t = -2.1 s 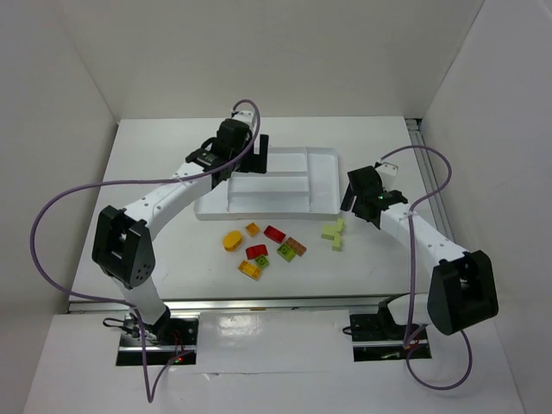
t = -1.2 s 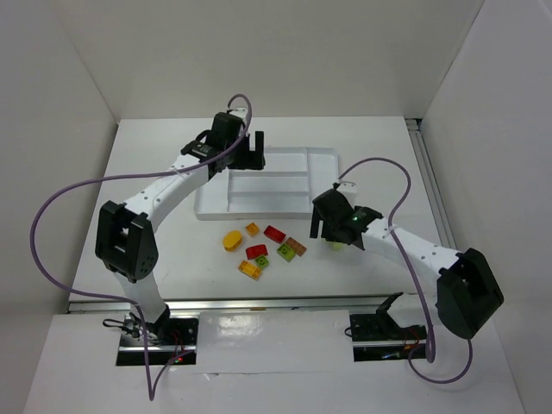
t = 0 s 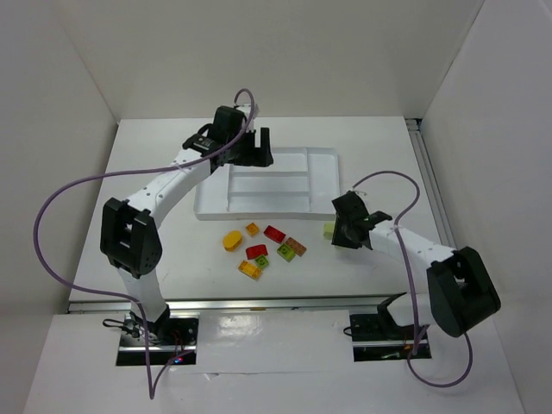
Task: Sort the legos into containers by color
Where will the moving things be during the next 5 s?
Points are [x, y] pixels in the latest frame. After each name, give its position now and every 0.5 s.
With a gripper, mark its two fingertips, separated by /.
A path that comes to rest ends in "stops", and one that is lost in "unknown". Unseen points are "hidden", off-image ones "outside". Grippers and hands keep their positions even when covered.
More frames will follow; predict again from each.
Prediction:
pale lime rounded brick: hidden hidden hidden hidden hidden [302, 172] [268, 163] [262, 163] [279, 171] [281, 173] [291, 173]
pale lime square brick: [333, 231] [329, 211] [324, 200] [322, 200] [316, 200] [296, 181] [263, 173] [257, 173] [273, 179] [273, 181] [270, 184]
pale lime small brick: [328, 230] [324, 210] [319, 199] [316, 199] [310, 199] [291, 184] [257, 177] [252, 176] [267, 183] stops
robot's left gripper: [248, 159]/[272, 161] [281, 161]/[299, 164] [302, 198]/[316, 198] [309, 201]/[321, 199] [318, 202]/[323, 201] [298, 185]/[302, 183] [261, 178]/[267, 175] [256, 177]/[262, 175] [271, 184]/[277, 183] stops
robot's right gripper: [336, 242]/[344, 243] [330, 215]/[338, 217] [327, 212]/[335, 213] [324, 212]/[332, 212] [322, 212]/[330, 212] [321, 210]/[329, 211] [319, 186]/[326, 187] [304, 165]/[329, 169] [283, 156]/[305, 160] [271, 169]/[285, 171] [286, 167]/[293, 168]

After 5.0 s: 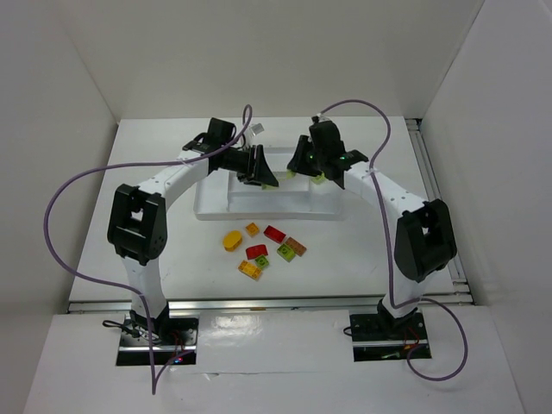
pale lime rounded brick: [291, 173] [313, 163] [321, 166] [328, 169] hidden hidden [329, 164] hidden [329, 164] stops
pale lime square brick: [270, 184] [267, 183] [270, 178] [275, 175] [281, 178] [282, 175] [275, 173] [274, 172] [271, 172] [274, 175] [275, 175]
pale lime small brick: [267, 183] [262, 182] [266, 177] [270, 174] [276, 177] [278, 174] [271, 172] stops
robot's left gripper: [272, 185]/[277, 184] [268, 184]/[274, 183] [268, 182]/[274, 181] [275, 174]/[281, 173] [285, 182]/[287, 180] [285, 176]/[288, 174] [274, 165]/[278, 171] [274, 169]/[276, 177] stops
robot's right gripper: [290, 166]/[297, 168] [315, 156]/[321, 158] [310, 156]/[334, 163] [311, 165]/[329, 170] [289, 188]/[305, 186] [287, 181]/[305, 179] [290, 169]/[299, 184] [286, 164]/[288, 180] [275, 170]/[276, 186] [271, 168]/[270, 177] [270, 170]/[270, 177]

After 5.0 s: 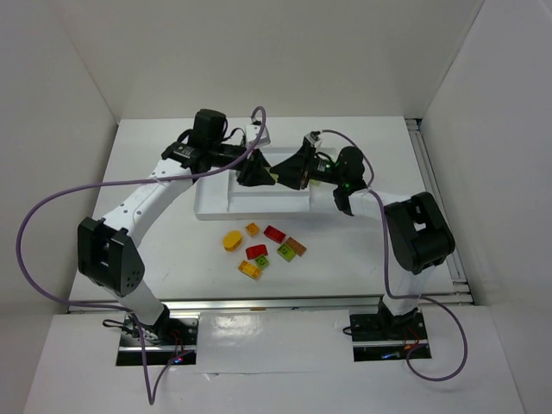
pale lime square brick: [274, 175] [283, 173] [283, 175] [284, 178] [289, 181] [318, 181] [326, 196] [320, 194] stops
pale lime small brick: [269, 173] [275, 171] [275, 173] [275, 174] [274, 172] [264, 151] hidden hidden hidden [333, 209] [333, 209]
robot's left gripper: [273, 171]/[275, 180] [270, 163]/[276, 184] [273, 163]/[278, 184] [277, 169]/[278, 183] [272, 171]/[273, 180] [259, 153]/[266, 156] [280, 173]/[287, 175] [309, 181]/[316, 184] [317, 186]/[331, 190] [292, 172]/[314, 180] [218, 175]/[243, 171]
robot's right gripper: [270, 170]/[269, 177] [281, 166]/[282, 171] [281, 168]/[282, 173] [281, 169]/[281, 174] [288, 173]/[290, 177] [317, 171]/[327, 175] [317, 179]/[342, 186] [364, 162]/[390, 179] [365, 180]/[391, 197] [354, 182]/[379, 194] [276, 252]/[295, 242]

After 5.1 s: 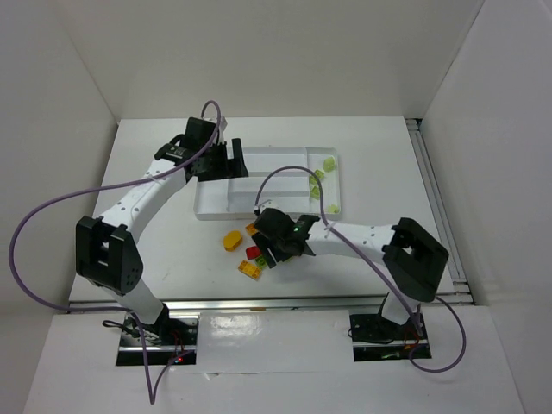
green rectangular brick: [286, 252] [286, 252] [286, 253] [283, 233] [282, 165] [285, 162] stops
yellow-orange oval brick: [232, 241] [232, 241] [232, 241] [232, 241] [232, 241] [232, 241] [231, 241] [228, 221] [223, 187] [220, 183] [217, 179]
robot's left gripper: [220, 177]/[246, 174] [222, 177]/[247, 173] [224, 178]/[248, 174] [221, 178]/[245, 174] [214, 207]/[234, 203] [219, 236]/[245, 235] [217, 237]/[242, 236] [220, 234]/[237, 234] [210, 169]/[225, 164] [212, 174]/[236, 169] [240, 236]/[261, 233]
robot's right gripper: [272, 258]/[291, 246] [277, 255]/[291, 245] [277, 255]/[289, 247] [276, 243]/[285, 237] [276, 159]/[286, 158] [275, 148]/[292, 149] [281, 160]/[303, 161] [293, 151]/[318, 153] [303, 161]/[328, 164] [308, 169]/[334, 173] [310, 176]/[335, 180]

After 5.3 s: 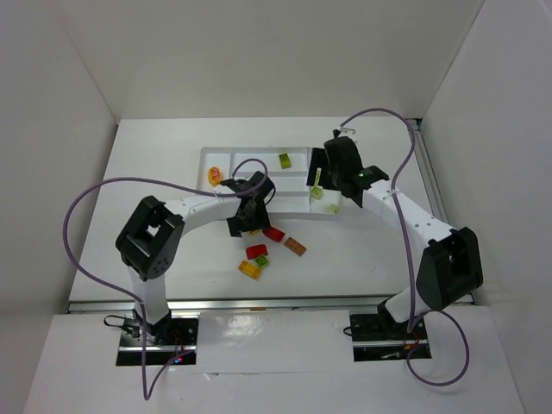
small yellow-orange square brick: [252, 229] [248, 227] [222, 207] hidden [208, 203] [208, 203] hidden [208, 203] hidden hidden hidden
long yellow-orange brick: [250, 270] [250, 270] [250, 270] [250, 270] [250, 270] [250, 270] [250, 270] [250, 270] [233, 244] [231, 242] [228, 241]
robot's left gripper: [241, 235]/[261, 230] [243, 233]/[253, 231] [212, 203]/[221, 200] [214, 202]/[237, 197] [231, 262]/[254, 266] [225, 268]/[249, 269] [213, 254]/[235, 252] [227, 267]/[249, 268] [206, 246]/[229, 243] [216, 236]/[243, 235] [222, 244]/[233, 243]
robot's right gripper: [311, 177]/[337, 181] [311, 181]/[336, 184] [311, 183]/[336, 186] [312, 185]/[337, 188] stops

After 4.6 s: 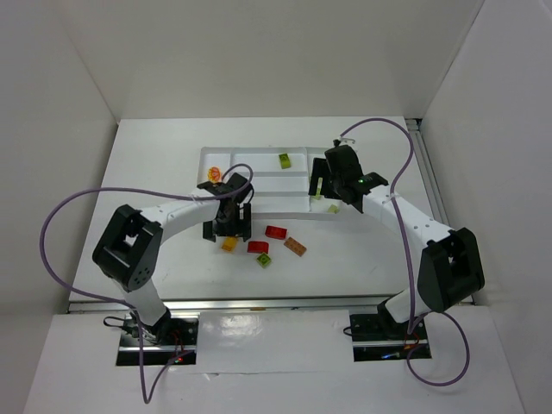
long yellow-orange brick: [230, 241] [226, 231] [216, 181] hidden hidden [214, 196] stops
flat brown brick: [295, 247] [295, 247] [295, 247] [295, 247] [295, 247] [295, 247] [295, 248] hidden hidden [288, 184] [288, 184]
robot's left gripper: [216, 240]/[242, 239] [223, 243]/[230, 243] [212, 183]/[221, 181] [203, 181]/[229, 177] [213, 205]/[239, 206] [201, 194]/[228, 192] [195, 187]/[222, 184] [200, 182]/[226, 178] [200, 191]/[226, 188] [199, 192]/[226, 188] [195, 186]/[222, 181]
robot's right gripper: [313, 188]/[338, 191] [313, 188]/[338, 191] [313, 188]/[338, 192] [313, 189]/[339, 192] [277, 227]/[302, 220] [282, 247]/[304, 236] [292, 250]/[300, 246] [289, 184]/[299, 182] [280, 177]/[289, 176] [283, 185]/[296, 183] [256, 254]/[281, 239]

